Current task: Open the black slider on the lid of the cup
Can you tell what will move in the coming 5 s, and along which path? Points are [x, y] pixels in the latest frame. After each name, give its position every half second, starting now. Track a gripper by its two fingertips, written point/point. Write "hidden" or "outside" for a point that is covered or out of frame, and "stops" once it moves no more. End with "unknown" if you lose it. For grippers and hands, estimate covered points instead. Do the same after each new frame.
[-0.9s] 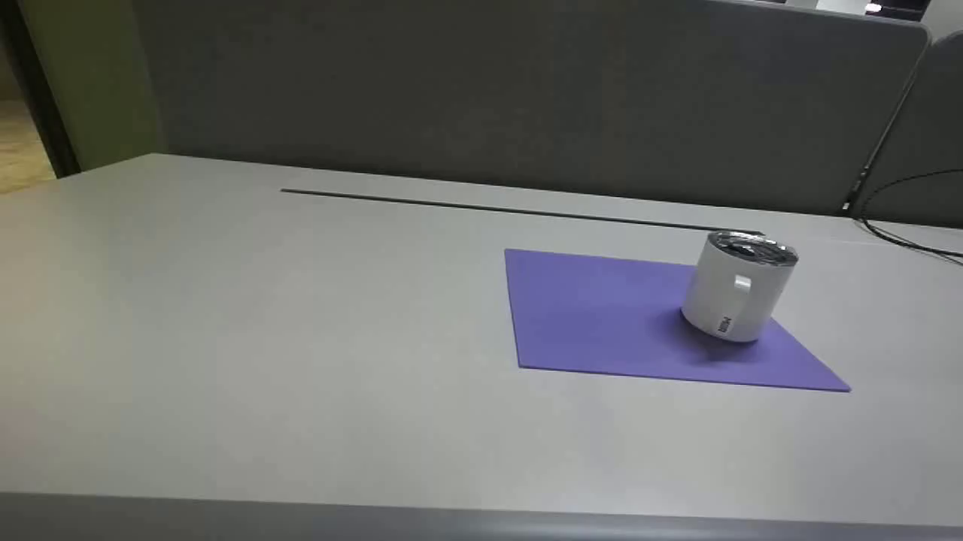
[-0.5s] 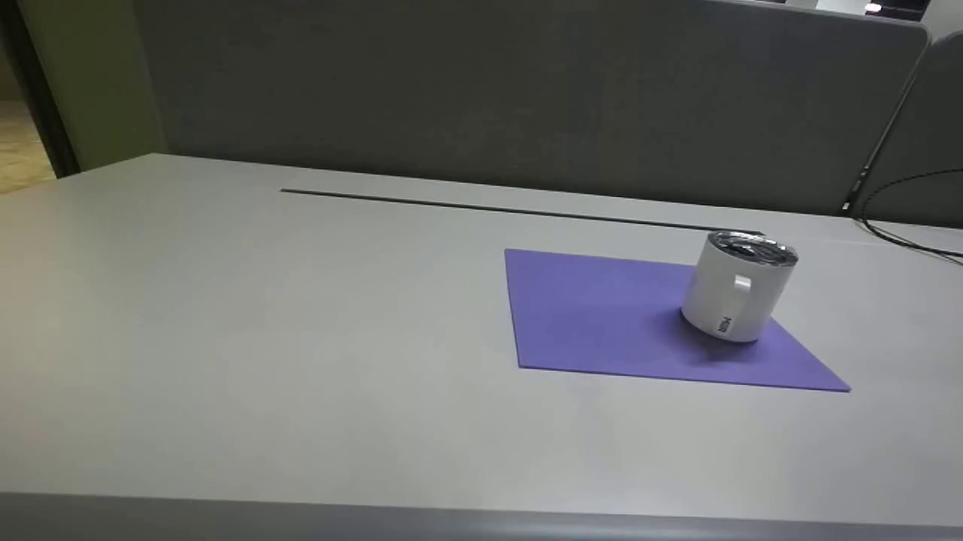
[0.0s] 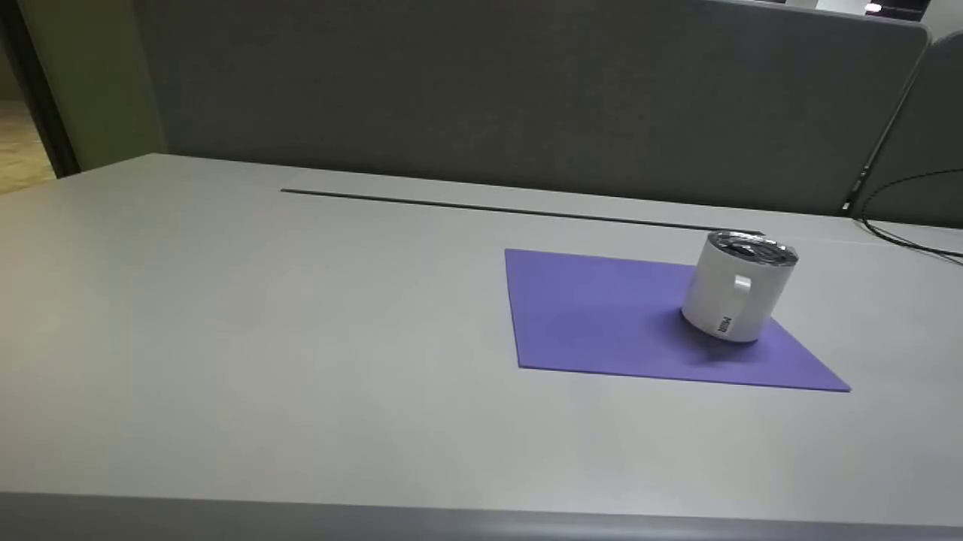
black robot gripper: outside [853, 80]/[913, 99] [757, 185]/[766, 188] [746, 218]/[755, 221] [738, 243]/[747, 246] [736, 252]/[745, 255] [739, 252]/[748, 254] [747, 249]/[756, 252] [746, 245]/[755, 248] [729, 243]/[738, 246] [719, 243]/[728, 246]

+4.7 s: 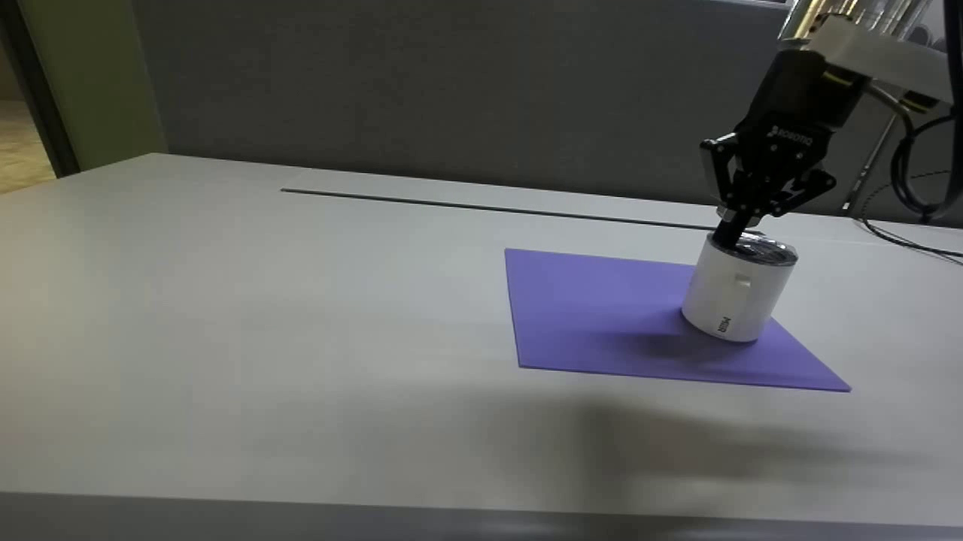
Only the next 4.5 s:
black robot gripper: [719, 243]/[728, 246] [719, 242]/[728, 245] [720, 240]/[729, 243] [727, 242]/[736, 245] [730, 247]/[739, 250] [733, 246]/[742, 249] [740, 237]/[749, 240] [756, 215]/[770, 219] [809, 145]/[854, 155] [844, 110]/[942, 123]

